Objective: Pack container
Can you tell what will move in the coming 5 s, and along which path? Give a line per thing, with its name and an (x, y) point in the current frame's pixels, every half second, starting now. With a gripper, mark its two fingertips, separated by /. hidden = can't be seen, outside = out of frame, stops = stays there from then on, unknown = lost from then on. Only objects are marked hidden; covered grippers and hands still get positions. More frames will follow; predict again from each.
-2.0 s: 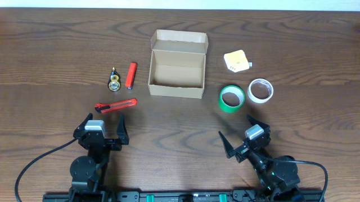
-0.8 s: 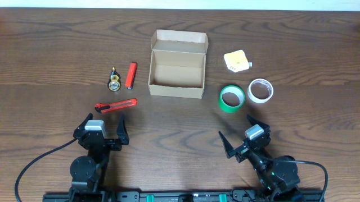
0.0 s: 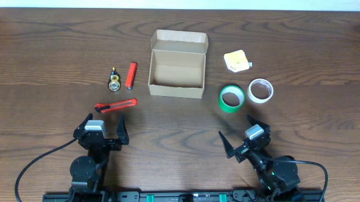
robot's right gripper: (220, 132)/(246, 116) (220, 132)/(246, 116) (220, 132)/(246, 116) (220, 132)/(246, 116) (220, 132)/(246, 116) (220, 132)/(246, 116) (219, 131)/(244, 116) (231, 110)/(257, 104) (218, 102)/(242, 95) (225, 97)/(248, 94) (233, 100)/(247, 98)

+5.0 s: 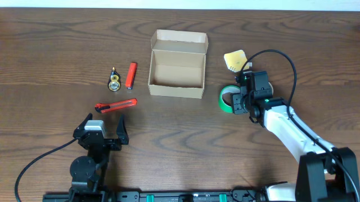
green tape roll: (231, 99) (219, 71) (207, 44) (179, 55) (166, 65) (168, 68) stops
robot's right gripper: (233, 100)/(247, 98) (240, 97)/(240, 97) (226, 35)/(226, 35) (182, 50)/(182, 50) (176, 59)/(176, 59) (180, 61)/(180, 61) (177, 60)/(177, 60) (178, 61)/(178, 61) (171, 60)/(182, 58) (185, 68)/(198, 66) (193, 84)/(207, 85)

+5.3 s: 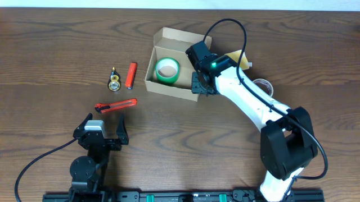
green tape roll: (167, 70) (172, 76) stops
white tape roll: (260, 91) (260, 91) hidden hidden (260, 91) (260, 91) (260, 91) (261, 92) (254, 84) (206, 44) (181, 59)
robot's right gripper: (199, 87)/(212, 87) (209, 87)/(223, 88) (206, 80)/(225, 79) (262, 56)/(284, 58) (259, 82)/(277, 84) (255, 88)/(272, 89) (250, 90)/(263, 91) (250, 93)/(257, 93) (251, 87)/(251, 87) (190, 47)/(190, 47) (165, 58)/(165, 58)

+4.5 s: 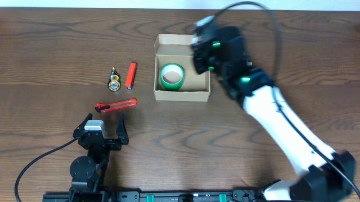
white tape roll: (206, 44) (181, 59) (170, 70) (169, 70) stops
robot's right gripper: (190, 47)/(190, 47) (165, 58)/(165, 58) (161, 68)/(161, 68) (157, 71)/(164, 68) (157, 73)/(167, 69) (214, 45)/(235, 41) (231, 53)/(257, 52) (225, 55)/(249, 51) (223, 62)/(246, 57) (224, 64)/(247, 60) (224, 64)/(245, 62)

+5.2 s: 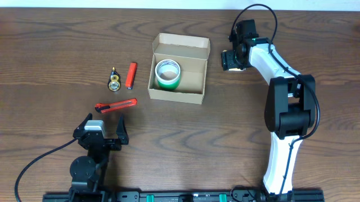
yellow notepad: (236, 61) (237, 62) (217, 32) (176, 52) hidden hidden hidden hidden (169, 70) stops
robot's left gripper: (92, 114)/(122, 115) (92, 114)/(122, 115) (92, 114)/(122, 115) (92, 114)/(122, 115) (92, 114)/(122, 115) (92, 114)/(122, 115) (92, 114)/(122, 115) (92, 114)/(122, 115) (92, 114)/(122, 115) (92, 114)/(122, 115) (101, 114)/(129, 117)
robot's right gripper: (225, 64)/(243, 62) (227, 63)/(244, 61) (216, 35)/(236, 31) (166, 65)/(185, 56) (170, 68)/(187, 64) (164, 67)/(183, 63) (156, 67)/(183, 62) (156, 68)/(184, 62) (184, 79)/(216, 66) (200, 106)/(231, 93) (206, 115)/(237, 101)

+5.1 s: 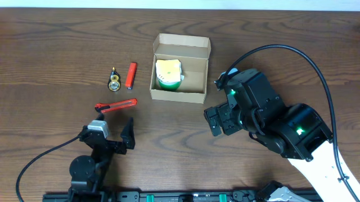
small red stapler: (131, 76) (131, 76) (131, 76) (131, 76) (131, 76) (131, 76) (131, 76) (130, 66) (144, 56) (187, 60) (195, 73)
robot's left gripper: (105, 115)/(131, 119) (92, 108)/(122, 108) (93, 59)/(124, 62) (106, 43)/(133, 50) (114, 56)/(138, 65) (121, 67)/(139, 73) (128, 72)/(139, 76) (132, 74)/(135, 75) (133, 38)/(137, 38) (188, 56)/(191, 57) (195, 69)/(199, 69)

